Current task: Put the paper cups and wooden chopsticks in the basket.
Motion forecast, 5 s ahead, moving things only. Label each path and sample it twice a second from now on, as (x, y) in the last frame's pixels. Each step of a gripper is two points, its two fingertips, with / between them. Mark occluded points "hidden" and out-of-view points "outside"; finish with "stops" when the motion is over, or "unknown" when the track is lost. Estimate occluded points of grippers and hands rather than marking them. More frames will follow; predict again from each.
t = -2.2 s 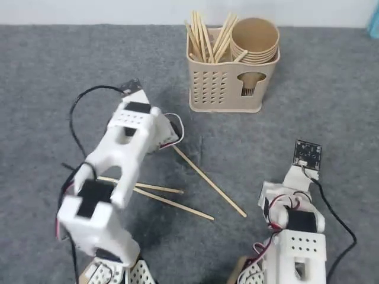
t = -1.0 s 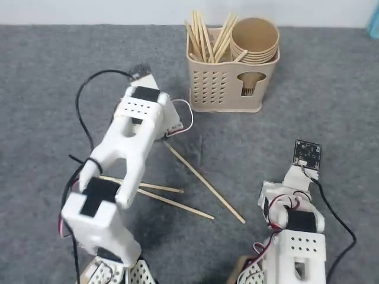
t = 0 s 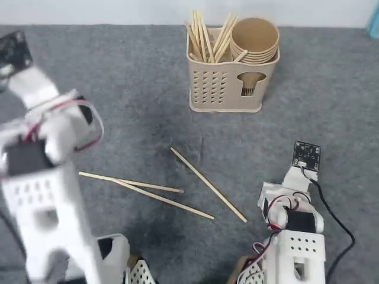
wooden chopstick: (208, 185) (208, 185) (208, 185) (204, 186) (194, 190) (167, 169) (119, 151) (92, 108) (120, 80) (162, 57) (203, 34)
left gripper: (71, 104)/(76, 102) (92, 131)/(102, 127) (140, 155)/(158, 144) (169, 159)/(186, 147) (173, 157)/(179, 153) (146, 130)/(150, 127) (96, 116)/(101, 114) (63, 99)/(70, 94) (97, 68)/(105, 64) (147, 34)/(154, 32) (196, 0)/(204, 0)

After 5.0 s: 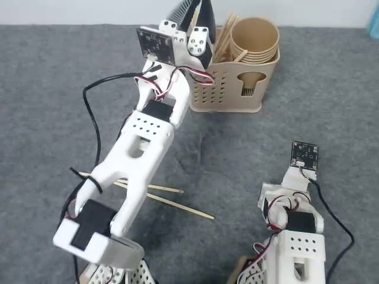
wooden chopstick: (203, 34) (203, 41) (203, 47) stops
left gripper: (196, 0)/(204, 0) (197, 10)/(221, 10) (197, 21)/(239, 21) (137, 39)/(180, 27) (95, 129)/(125, 117) (91, 159)/(117, 138) (88, 188)/(110, 159) (87, 195)/(105, 168) (89, 187)/(101, 170) (91, 179)/(98, 172) (89, 184)/(108, 154)

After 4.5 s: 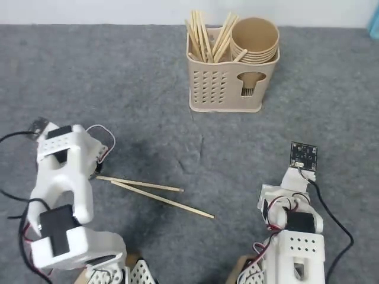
wooden chopstick: (131, 182) (131, 182) (131, 183) (130, 185) (130, 187) (125, 185) (112, 175) (102, 155) (104, 112) (146, 44) (191, 10)
wooden chopstick: (162, 200) (162, 200) (162, 200) (162, 201) (161, 201) (160, 206) (158, 217) (156, 224) stops
left gripper: (91, 179)/(98, 172) (89, 184)/(108, 154) (87, 187)/(113, 146) (87, 188)/(112, 151) (87, 189)/(111, 156) (82, 180)/(102, 155) (71, 157)/(81, 145) (64, 133)/(69, 129) (72, 98)/(79, 94) (111, 37)/(118, 33) (160, 1)/(168, 0)

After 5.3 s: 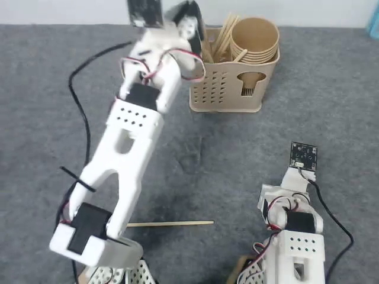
wooden chopstick: (201, 38) (204, 47) stops
left gripper: (187, 2)/(194, 1) (196, 26)/(237, 32) (182, 84)/(210, 96) (169, 143)/(182, 161) (155, 201)/(154, 225) (170, 208)/(171, 228) (177, 212)/(180, 231) (180, 218)/(184, 232) (180, 219)/(183, 229) (181, 219)/(183, 226) (174, 206)/(176, 210)
right gripper: (278, 200)/(282, 201) (278, 200)/(282, 201) (278, 200)/(282, 201) (278, 200)/(282, 201) (278, 200)/(282, 201) (279, 200)/(284, 200) (289, 200)/(293, 202) (301, 204)/(305, 206) (303, 204)/(307, 207) (305, 205)/(309, 208) (307, 205)/(311, 208)

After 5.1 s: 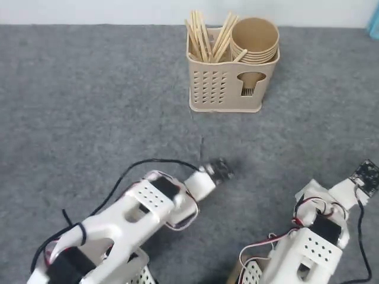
wooden chopstick: hidden hidden (159, 211) hidden (159, 211) (152, 205) hidden (144, 46) (188, 36) (205, 41) (204, 48)
left gripper: (172, 202)/(175, 206) (175, 187)/(181, 195) (176, 173)/(187, 186) (184, 182)/(195, 196) (191, 187)/(195, 192) (185, 180)/(188, 185) (171, 125)/(176, 127) (107, 14)/(116, 13) (166, 4)/(174, 4) (194, 5)/(210, 7) (181, 23)/(208, 27)
right gripper: (307, 205)/(311, 208) (305, 204)/(309, 206) (305, 204)/(309, 206) (303, 202)/(307, 205) (303, 202)/(307, 205) (303, 202)/(307, 205) (303, 202)/(307, 205) (303, 202)/(307, 205) (300, 201)/(305, 204) (299, 201)/(303, 204) (296, 195)/(300, 198)

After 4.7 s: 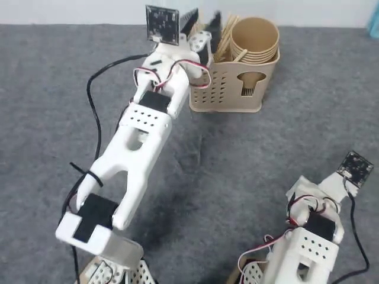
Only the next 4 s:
left gripper: (197, 9)/(219, 11) (171, 33)/(201, 37) (112, 92)/(124, 93) (94, 124)/(98, 123) (100, 138)/(104, 138) (102, 154)/(107, 153) (105, 170)/(110, 169) (107, 179)/(111, 179) (107, 179)/(111, 179)
right gripper: (299, 201)/(303, 204) (294, 192)/(298, 194) (282, 170)/(287, 170) (272, 172)/(277, 171) (266, 185)/(271, 184) (266, 190)/(271, 189) (266, 195)/(271, 195) (266, 198)/(271, 198) (266, 198)/(271, 198)

